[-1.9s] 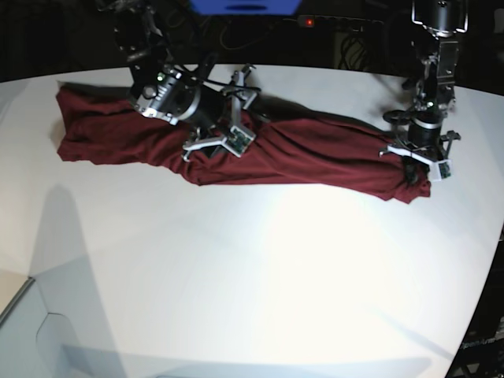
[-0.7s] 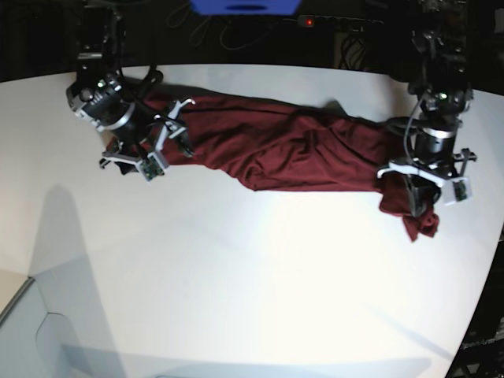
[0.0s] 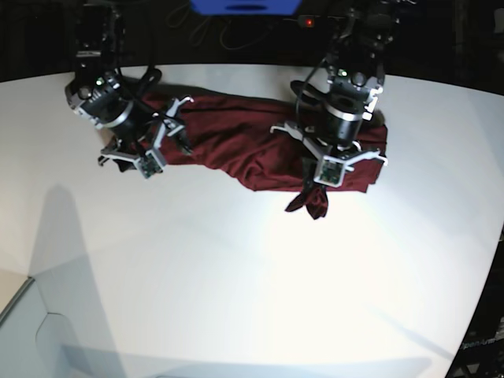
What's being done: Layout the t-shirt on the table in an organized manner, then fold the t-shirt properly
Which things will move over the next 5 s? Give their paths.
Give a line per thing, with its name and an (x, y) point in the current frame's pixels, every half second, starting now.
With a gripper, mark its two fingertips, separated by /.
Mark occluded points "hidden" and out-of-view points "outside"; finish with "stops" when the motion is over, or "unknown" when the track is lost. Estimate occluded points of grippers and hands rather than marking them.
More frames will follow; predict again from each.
dark red t-shirt: (257, 143) (255, 142) (254, 142) (254, 142) (256, 142) (262, 146) (273, 147) (298, 149) (309, 151) (317, 152) (323, 154)
robot's left gripper: (312, 191)/(307, 189) (293, 174)/(288, 172) (297, 181)/(266, 164) (331, 197)/(296, 182) (344, 194)/(309, 181) (390, 189)/(355, 180) (447, 167)/(413, 164) (482, 142)/(451, 142) (477, 124)/(445, 124) (470, 113)/(438, 114) (469, 114)/(437, 116)
robot's right gripper: (189, 154)/(164, 171) (178, 154)/(152, 169) (167, 161)/(140, 176) (128, 133)/(101, 138) (143, 123)/(117, 128) (162, 131)/(150, 133) (147, 151)/(144, 152) (254, 162)/(251, 165) (326, 170)/(324, 173) (349, 174)/(348, 178) (357, 173)/(356, 176)

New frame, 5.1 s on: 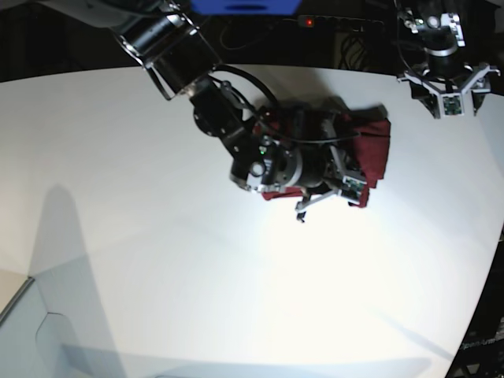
dark red t-shirt: (324, 154) (330, 158) (335, 162) (337, 163) (337, 161) (336, 160) (336, 160) (337, 160) (339, 160) (339, 160) (352, 154)
robot's left gripper: (469, 116)/(437, 117) (457, 127)/(426, 131) (413, 144)/(413, 144) (409, 149)/(408, 149) (409, 146)/(409, 146) (415, 142)/(415, 142) (418, 143)/(418, 143) (433, 146)/(433, 146) (464, 154)/(464, 154) (356, 179)/(333, 182) (396, 144)/(366, 153)
robot's right gripper: (360, 174)/(359, 177) (377, 191)/(376, 195) (379, 188)/(377, 191) (392, 161)/(391, 164) (408, 161)/(403, 184) (321, 218)/(318, 222) (318, 164)/(317, 164) (394, 135)/(393, 136) (359, 147)/(358, 148) (257, 157)/(257, 157) (238, 158)/(237, 158)

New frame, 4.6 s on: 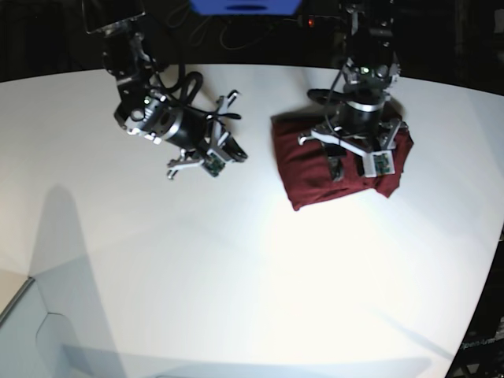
dark red t-shirt: (339, 160) (355, 153) (371, 146) (384, 141) (384, 141) (384, 141) (378, 153) (333, 172) (284, 182) (275, 187) (269, 190)
robot's left gripper: (355, 176)/(333, 179) (414, 136)/(385, 147) (433, 138)/(408, 154) (472, 134)/(447, 148) (459, 152)/(433, 160) (451, 143)/(426, 151) (428, 172)/(420, 173) (341, 213)/(334, 208) (249, 248)/(245, 239) (260, 238)/(257, 230) (277, 290)/(255, 256)
robot's right gripper: (246, 159)/(245, 160) (237, 157)/(237, 158) (239, 157)/(239, 158) (239, 152)/(238, 153) (238, 151)/(237, 151) (238, 148)/(237, 148) (195, 175)/(194, 176) (96, 186)/(95, 186) (50, 153)/(49, 153) (40, 144)/(39, 144) (40, 144)/(40, 145)

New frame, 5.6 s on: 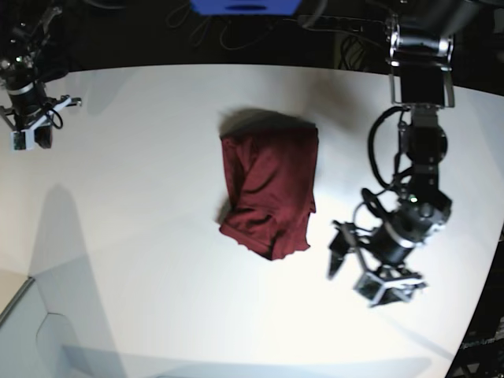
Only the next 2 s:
robot's left gripper: (362, 303)/(328, 277) (458, 162)/(457, 162) (438, 59)/(438, 59) (375, 14)/(375, 14) outside
robot's right gripper: (50, 148)/(49, 148) (32, 135)/(31, 135) (46, 78)/(45, 78) (107, 8)/(106, 8) outside

